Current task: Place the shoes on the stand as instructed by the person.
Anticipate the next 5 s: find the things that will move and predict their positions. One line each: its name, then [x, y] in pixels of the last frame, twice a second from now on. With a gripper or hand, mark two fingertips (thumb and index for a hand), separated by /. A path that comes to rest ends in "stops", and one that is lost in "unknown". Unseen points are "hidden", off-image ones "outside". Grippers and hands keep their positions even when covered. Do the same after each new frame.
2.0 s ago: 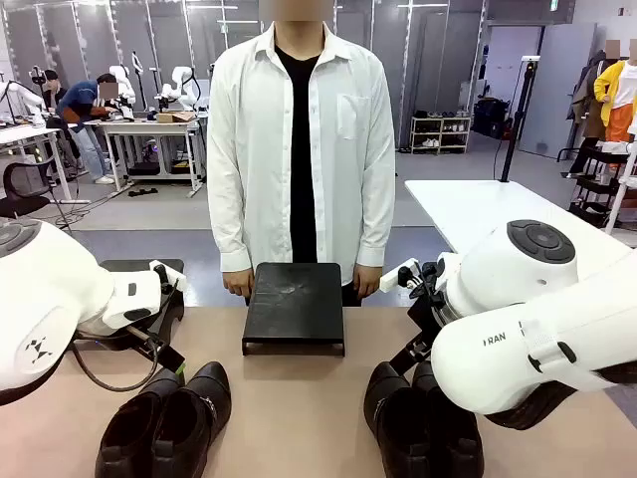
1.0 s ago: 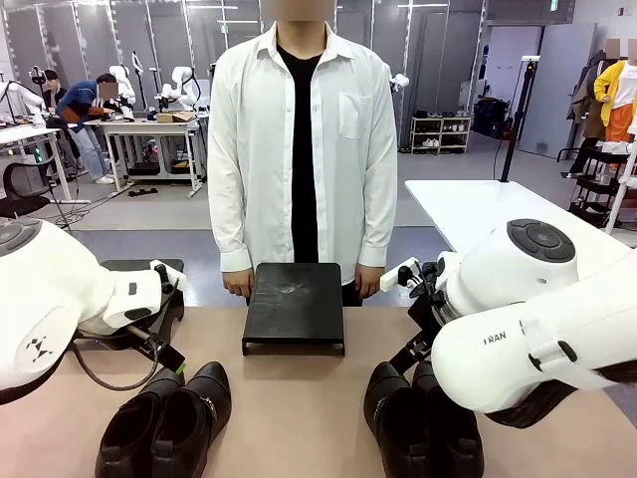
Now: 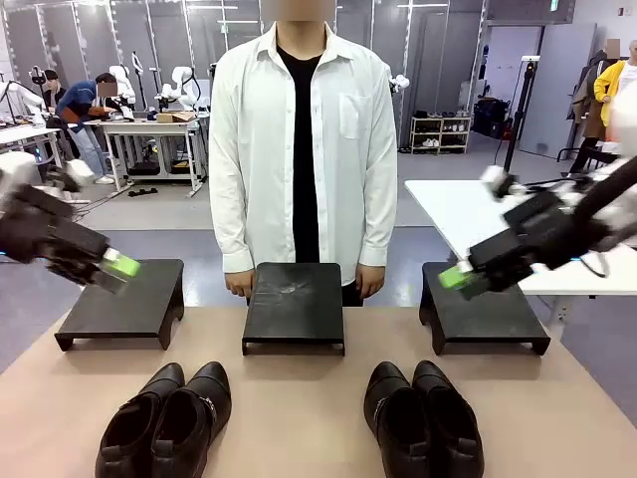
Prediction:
hand on the left: [253, 290]/[248, 297] [253, 290]/[248, 297] [254, 289]/[249, 296] [260, 289]/[255, 295] [270, 298]/[263, 305] [260, 309]/[253, 318] [252, 313]/[245, 322] [251, 313]/[245, 322] [251, 313]/[245, 322] [271, 305]/[265, 314] [283, 300]/[277, 309]
hand on the right: [356, 290]/[359, 299] [356, 290]/[359, 299] [356, 289]/[359, 298] [363, 286]/[366, 296] [374, 275]/[377, 289] [402, 200]/[418, 206] [414, 172]/[439, 177] [406, 202]/[433, 215] [403, 212]/[430, 230] [411, 208]/[435, 231] [416, 207]/[439, 232]
robot's left gripper: [140, 276]/[128, 289] outside outside outside stops
robot's right gripper: [456, 298]/[438, 284] [604, 319]/[613, 285] outside outside outside outside outside outside outside [624, 332]/[607, 290] [504, 356]/[460, 331]

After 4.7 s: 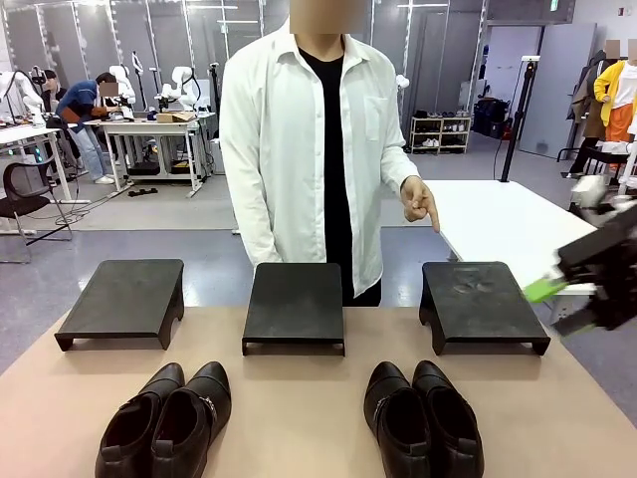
pair of black shoes: [425, 424] [425, 424] [425, 424] [425, 424] [425, 424] [425, 424] [436, 403] [447, 383] [468, 357] [494, 328] [517, 301]
robot's right gripper: [560, 332]/[533, 296] [480, 373]/[430, 352] [455, 413]/[399, 399] [457, 418]/[402, 409] [452, 425]/[410, 422] [442, 435]/[419, 436] [433, 438]/[427, 438] [442, 411]/[438, 411] [486, 335]/[481, 335] [523, 303]/[518, 302] [523, 310]/[518, 309]

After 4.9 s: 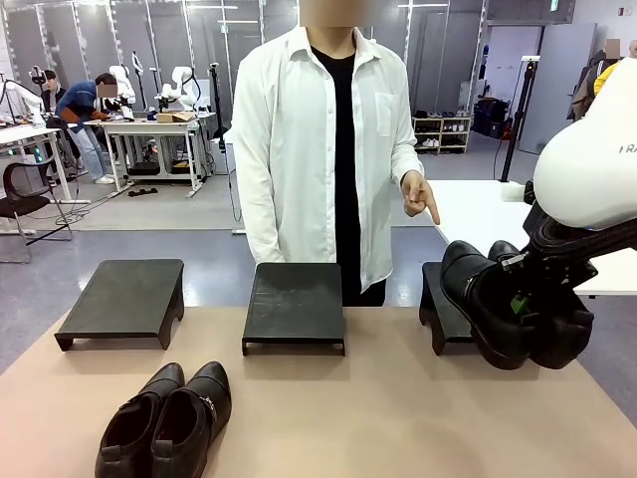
pair of black shoes: [516, 305] [521, 288] [521, 275] [505, 273] [493, 275] [489, 280] [485, 285] [482, 291] stops
robot's right gripper: [523, 309]/[518, 309] [527, 303]/[522, 302] [527, 278]/[523, 278] [512, 278]/[508, 279] [499, 281]/[496, 281] [491, 286]/[487, 286] [487, 291]/[484, 291] [495, 291]/[476, 290] [505, 284]/[466, 283] stops

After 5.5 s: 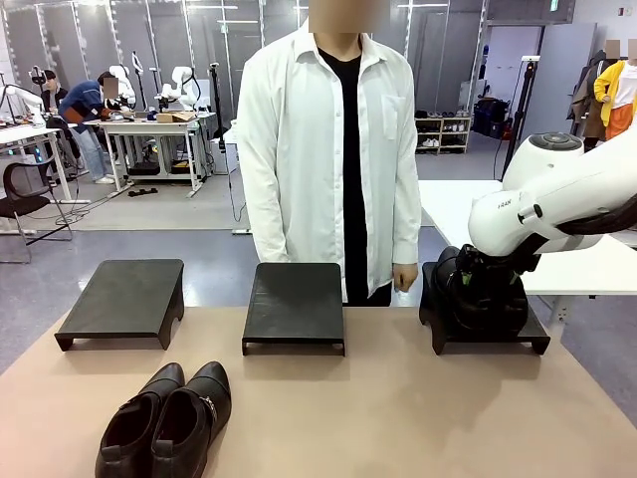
hand on the left: [289, 296]/[282, 306] [288, 295]/[281, 305] [291, 290]/[285, 299] [293, 285]/[287, 294] [291, 273]/[286, 282] [272, 217]/[271, 222] [266, 182]/[257, 183] [267, 234]/[257, 258] [269, 236]/[259, 260] [279, 230]/[269, 255] [293, 227]/[280, 252]
hand on the right: [397, 284]/[403, 291] [396, 280]/[399, 286] [399, 288]/[404, 293] [403, 292]/[409, 295] [392, 294]/[398, 297] [380, 292]/[385, 297] [362, 291]/[368, 297] [363, 288]/[369, 293] [365, 289]/[371, 294] [370, 292]/[376, 298] [390, 293]/[396, 299]
robot's left gripper: outside outside outside outside outside outside outside outside outside [35, 300]/outside [101, 359]/[50, 366]
robot's right gripper: [508, 282]/[466, 281] [540, 272]/[493, 262] outside/[615, 295] outside outside stops

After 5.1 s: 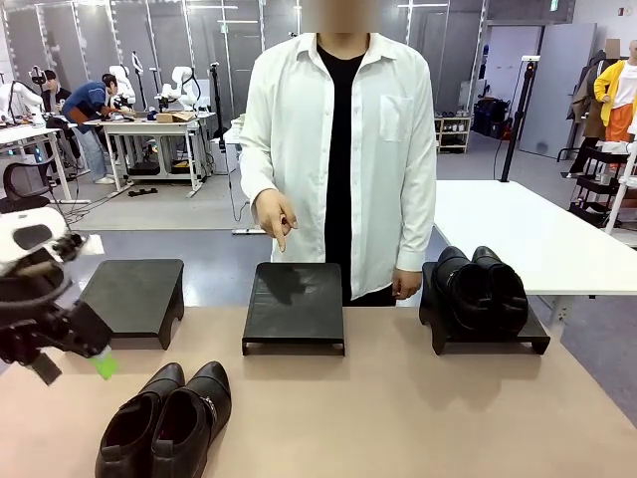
pair of black shoes: [165, 424] [165, 424] [165, 424] [165, 424] [165, 424] [165, 424] [165, 424] [166, 424] [165, 421] [158, 415] [170, 368]
robot's left gripper: [107, 370]/[56, 374] [135, 409]/[84, 404] [159, 413]/[106, 410] [177, 417]/[124, 416] [183, 428]/[133, 428] [181, 437]/[144, 437] [167, 441]/[156, 441] [164, 438]/[159, 438] [164, 438]/[159, 438] [159, 427]/[154, 427] [166, 371]/[161, 371]

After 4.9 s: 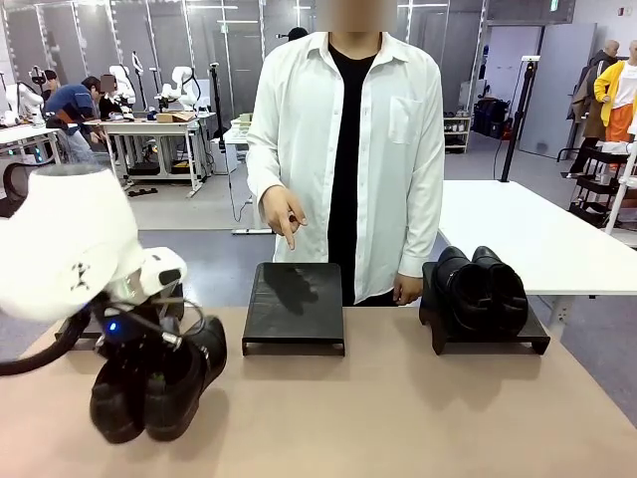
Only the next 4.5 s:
pair of black shoes: [157, 378] [220, 328] [261, 298] [288, 280] [292, 281] [292, 286] stops
robot's left gripper: [157, 385]/[152, 385] [222, 335]/[217, 335] [267, 304]/[263, 304] [292, 286]/[288, 286] [295, 286]/[291, 286] [291, 291]/[287, 290] [299, 294]/[279, 292] [305, 290]/[278, 288] [309, 284]/[270, 282] [309, 286]/[270, 284]

